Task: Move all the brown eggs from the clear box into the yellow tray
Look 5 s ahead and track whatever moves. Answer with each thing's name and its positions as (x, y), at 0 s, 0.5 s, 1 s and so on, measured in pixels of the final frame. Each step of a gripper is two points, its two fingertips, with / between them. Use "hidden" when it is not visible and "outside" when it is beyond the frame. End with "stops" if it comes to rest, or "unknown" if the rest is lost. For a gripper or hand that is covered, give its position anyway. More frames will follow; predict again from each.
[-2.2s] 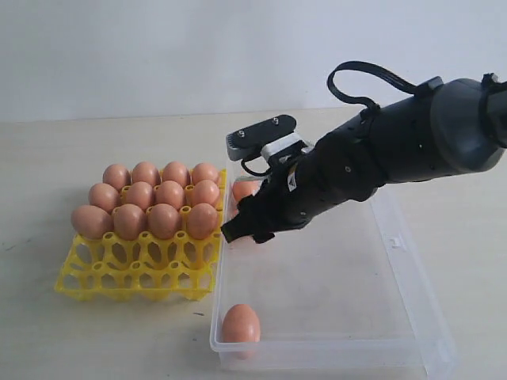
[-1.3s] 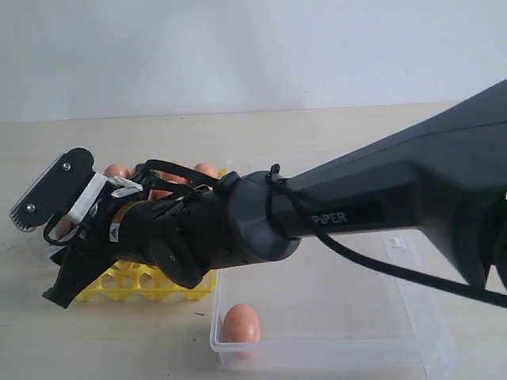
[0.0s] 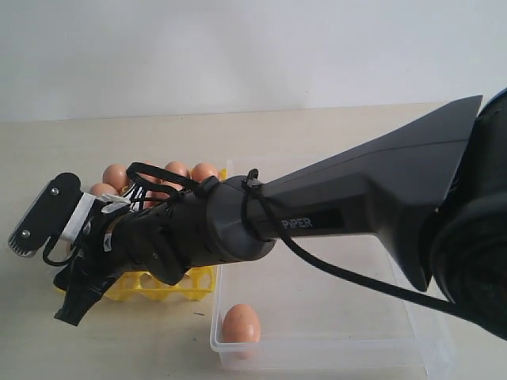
brown egg: hidden (247, 217) (247, 217) (247, 217) (247, 217) (247, 217) (247, 217) (251, 215) (253, 215) (221, 219) (170, 225)
robot's right gripper: (66, 276)/(94, 229) (57, 259)/(85, 208) (211, 198)/(238, 179) (258, 188)/(288, 185) (244, 204)/(271, 209) (238, 203)/(266, 210) (239, 209)/(269, 218) (232, 213)/(266, 221) (235, 213)/(266, 219) (224, 172)/(256, 161) (106, 233)/(136, 201)

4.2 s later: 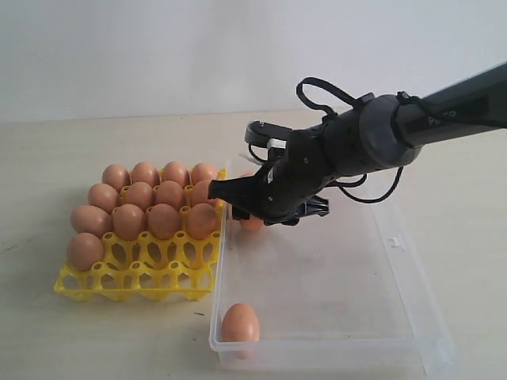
brown egg: (252, 215) (201, 222) (150, 228) (110, 234) (116, 242) (122, 249) stops
robot's right gripper: (235, 214)/(266, 219) (151, 200)/(181, 172) (99, 239)/(129, 208) (103, 255)/(131, 225) (95, 252)/(133, 211) (221, 175)/(245, 164) (253, 166)/(291, 181) (242, 161)/(277, 178) (240, 169)/(274, 186) (241, 173)/(274, 189) (236, 180)/(269, 195)

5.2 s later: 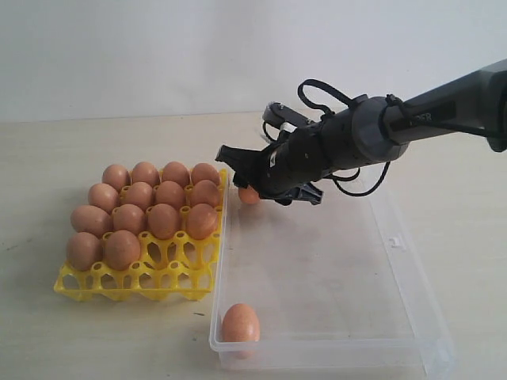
brown egg: (250, 190) hidden hidden hidden (154, 234) hidden (158, 249) stops
robot's right gripper: (239, 182)/(266, 194) (239, 175)/(270, 175) (150, 206)/(181, 181) (137, 239)/(167, 211) (136, 247)/(167, 222) (131, 261)/(177, 223) (197, 254)/(233, 223) (225, 318)/(273, 291) (216, 309)/(270, 312) (218, 318)/(272, 322) (226, 321)/(266, 321)

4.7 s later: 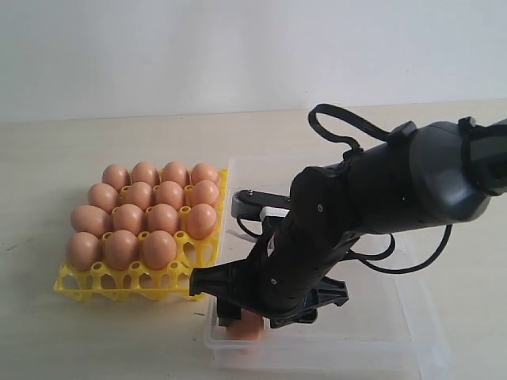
brown egg: (245, 326) hidden hidden hidden hidden hidden (197, 249) stops
robot's right gripper: (219, 319)/(269, 322) (220, 275)/(258, 268) (190, 213)/(223, 201) (182, 226)/(215, 212) (166, 233)/(199, 219) (154, 243)/(211, 216) (213, 161)/(214, 160) (319, 129)/(320, 129) (481, 163)/(481, 163) outside outside

